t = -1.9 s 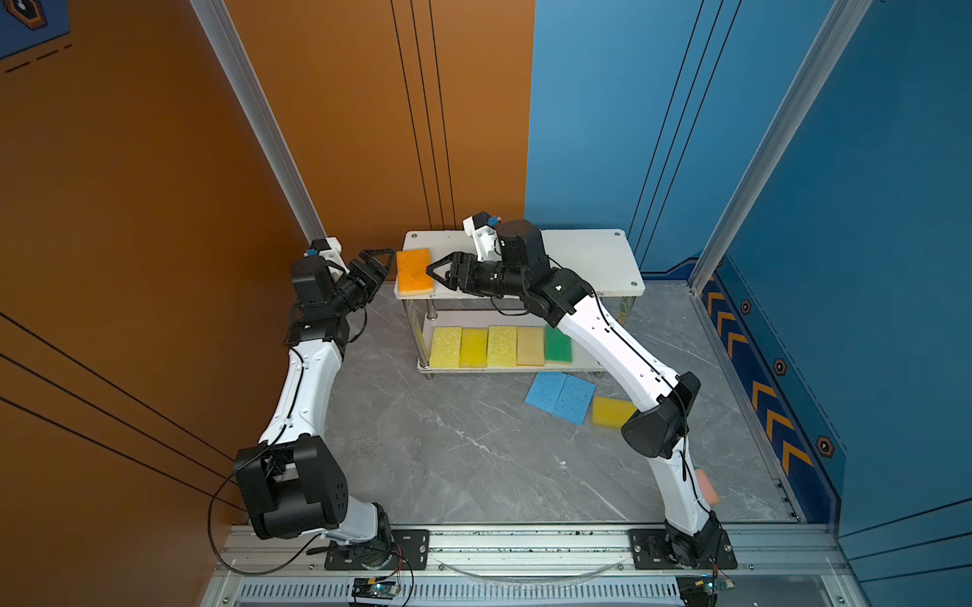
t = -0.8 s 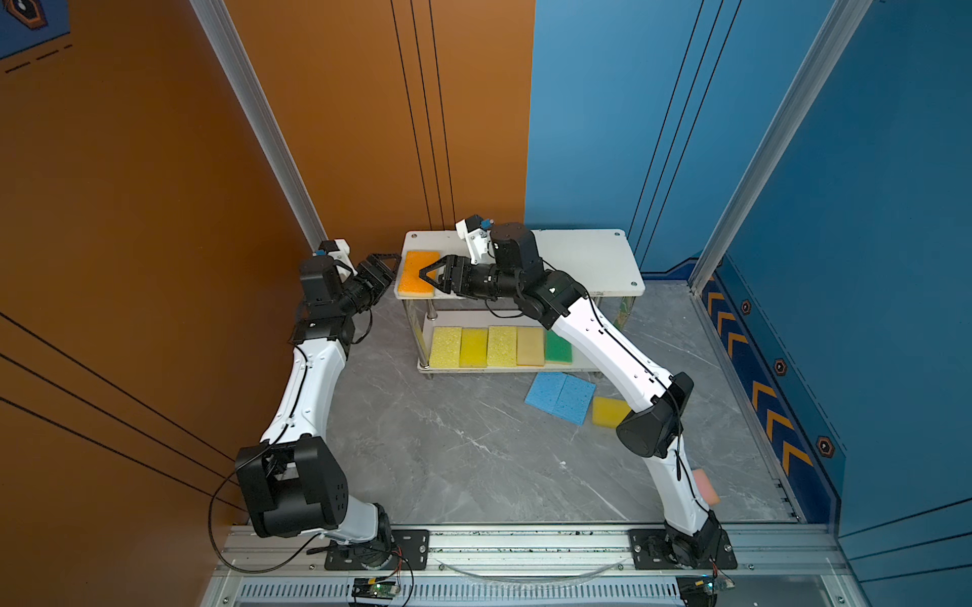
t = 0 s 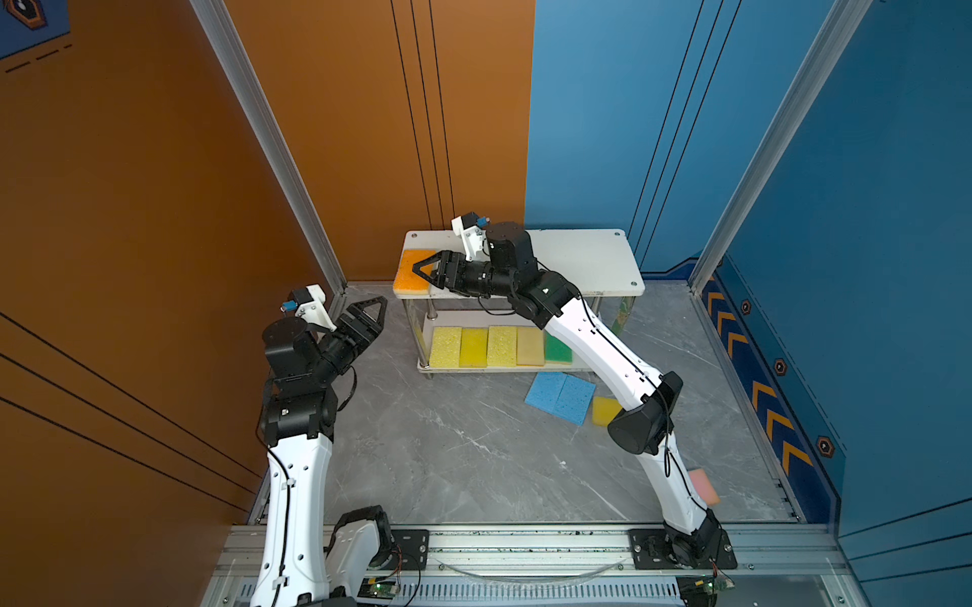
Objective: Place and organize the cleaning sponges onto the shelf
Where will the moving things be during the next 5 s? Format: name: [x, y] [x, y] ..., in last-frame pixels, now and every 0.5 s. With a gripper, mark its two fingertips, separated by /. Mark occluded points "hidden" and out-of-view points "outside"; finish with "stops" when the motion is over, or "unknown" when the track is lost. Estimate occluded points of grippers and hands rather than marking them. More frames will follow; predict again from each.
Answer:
robot's left gripper: [370, 316]/[385, 299] [386, 333]/[400, 316] [386, 341]/[400, 324] [385, 343]/[399, 326] [385, 344]/[399, 327] [390, 356]/[404, 339] [390, 356]/[404, 340] [392, 359]/[406, 342] [409, 382]/[423, 365] [447, 412]/[470, 397] [461, 414]/[486, 400]
robot's right gripper: [415, 267]/[432, 274] [419, 274]/[437, 279] [405, 305]/[426, 304] [398, 300]/[418, 302] [401, 296]/[420, 299] [395, 314]/[415, 316] [400, 295]/[419, 298] [397, 297]/[417, 300] [433, 360]/[457, 357] [540, 405]/[568, 408] [592, 400]/[620, 414]

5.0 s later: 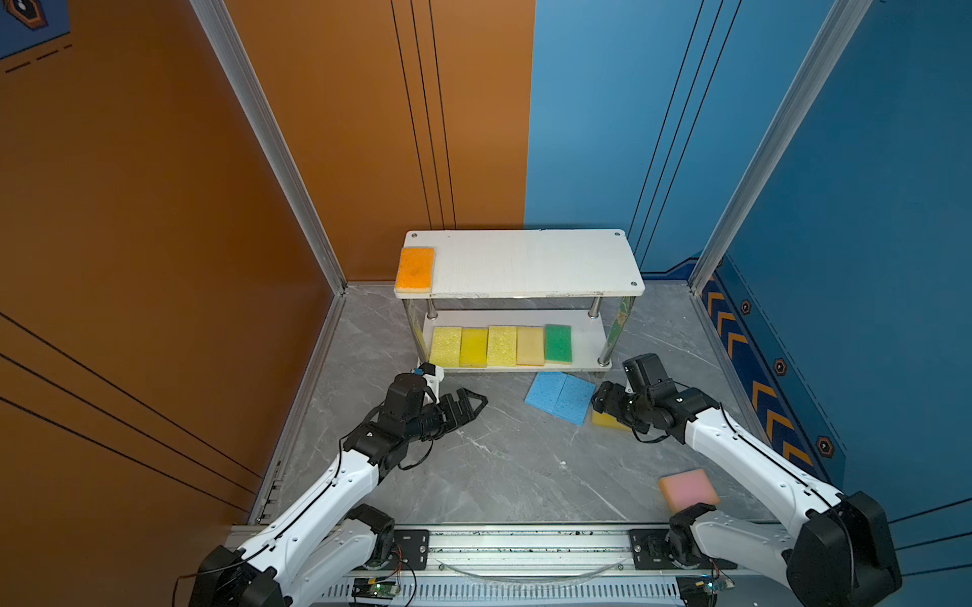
thick yellow sponge: [615, 413] [615, 413] [615, 413] hidden hidden [606, 419] [606, 419] [598, 428] [575, 444] [565, 447] [565, 446]
robot's right gripper: [592, 400]/[620, 414] [612, 388]/[638, 406] [605, 380]/[630, 397] [584, 400]/[610, 415] [578, 401]/[606, 414] [589, 388]/[617, 400] [590, 388]/[617, 399] [588, 408]/[616, 419] [552, 449]/[582, 456] [550, 445]/[578, 451] [560, 442]/[583, 447]

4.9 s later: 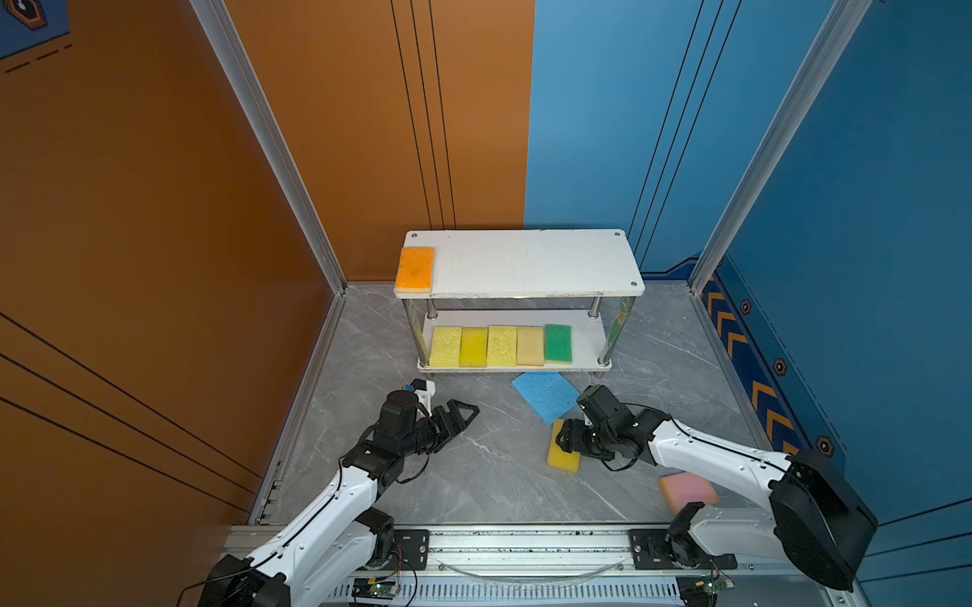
thick yellow sponge: [565, 446] [565, 446] [544, 440] [522, 434] [501, 428] [495, 423] [487, 414] [482, 408] [481, 375] [467, 305] [452, 269]
robot's left gripper: [459, 426]/[478, 410] [460, 426]/[478, 410] [463, 426]/[481, 410] [480, 429]/[497, 416] [487, 422]/[500, 412] [492, 414]/[494, 413] [482, 404]/[484, 402] [479, 401]/[480, 400] [443, 399]/[454, 387] [434, 417]/[451, 401] [435, 420]/[453, 405]
robot's right gripper: [557, 441]/[581, 447] [569, 441]/[582, 445] [567, 440]/[569, 441] [539, 430]/[540, 430] [513, 421]/[513, 421] [502, 417]/[508, 418] [495, 423]/[503, 425] [494, 426]/[495, 426] [497, 398]/[498, 398] [477, 311]/[478, 311] [463, 285]/[464, 285]

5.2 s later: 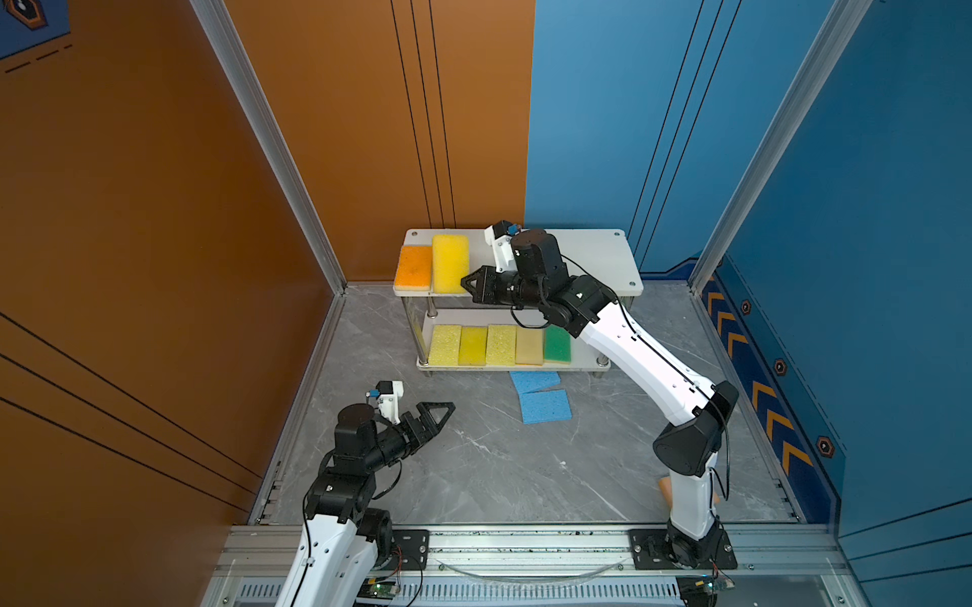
robot's left gripper: [435, 423]/[453, 406] [436, 424]/[454, 408] [431, 405]/[448, 389] [417, 379]/[438, 365] [381, 350]/[406, 334] [354, 334]/[382, 314] [360, 335]/[387, 317] stops
robot's right gripper: [463, 281]/[464, 281] [457, 275]/[472, 278] [449, 280]/[465, 282] [453, 287]/[474, 290] [438, 307]/[451, 307] [408, 306]/[418, 306] [420, 288]/[430, 289] [421, 286]/[432, 287] [416, 284]/[428, 286] [451, 254]/[467, 256] [474, 252]/[490, 257]

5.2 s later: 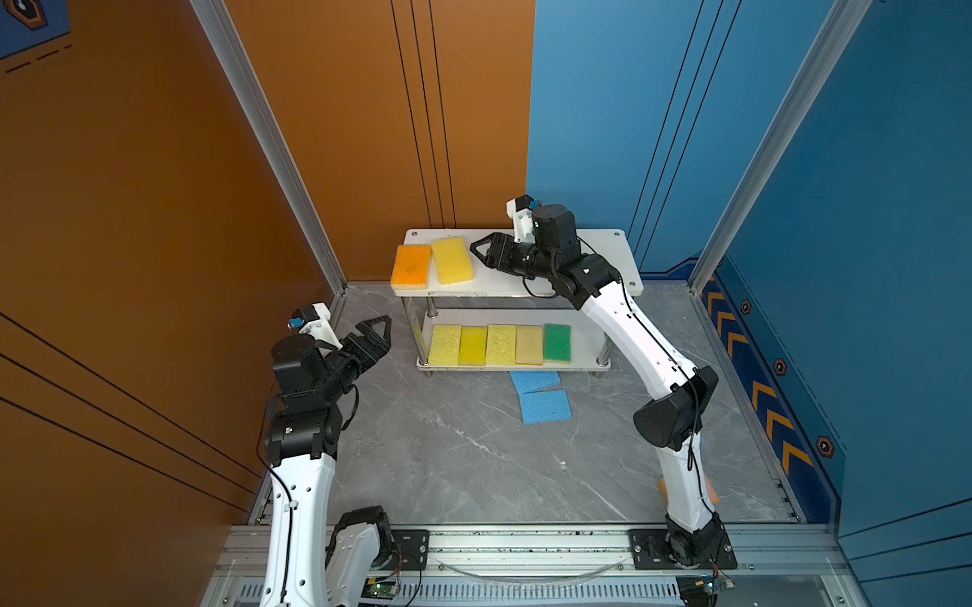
robot's left gripper: [364, 337]/[389, 318] [364, 338]/[388, 319] [365, 338]/[389, 319] [357, 336]/[379, 315] [338, 297]/[355, 271] [362, 278]/[380, 254] [380, 276]/[399, 254] [375, 274]/[393, 251] [355, 272]/[371, 248] [366, 276]/[380, 255] [382, 277]/[392, 264]
robot's right gripper: [471, 247]/[487, 253] [457, 252]/[472, 257] [440, 275]/[457, 279] [449, 276]/[467, 280] [499, 306]/[518, 306] [546, 333]/[565, 333] [558, 334]/[577, 335] [531, 328]/[550, 329] [462, 270]/[481, 272] [455, 268]/[475, 271] [459, 254]/[477, 259]

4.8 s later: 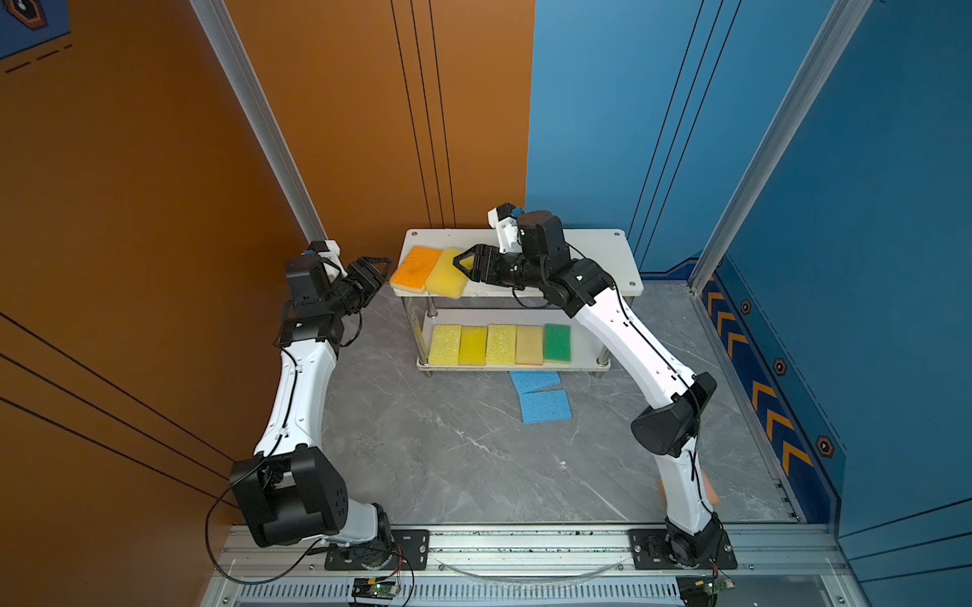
robot's left gripper: [378, 275]/[389, 260] [386, 280]/[396, 267] [386, 280]/[396, 268] [387, 280]/[397, 268] [387, 281]/[397, 269] [387, 281]/[397, 269] [377, 292]/[386, 279] [369, 332]/[378, 318] [446, 411]/[461, 402] [466, 428]/[486, 421] [460, 422]/[481, 415]
robot's right gripper: [455, 261]/[474, 265] [459, 247]/[476, 254] [461, 244]/[477, 250] [451, 258]/[469, 263] [456, 252]/[473, 259] [453, 245]/[468, 254] [463, 244]/[479, 252] [538, 275]/[559, 280] [615, 400]/[647, 414] [634, 444]/[674, 471] [643, 455]/[680, 485]

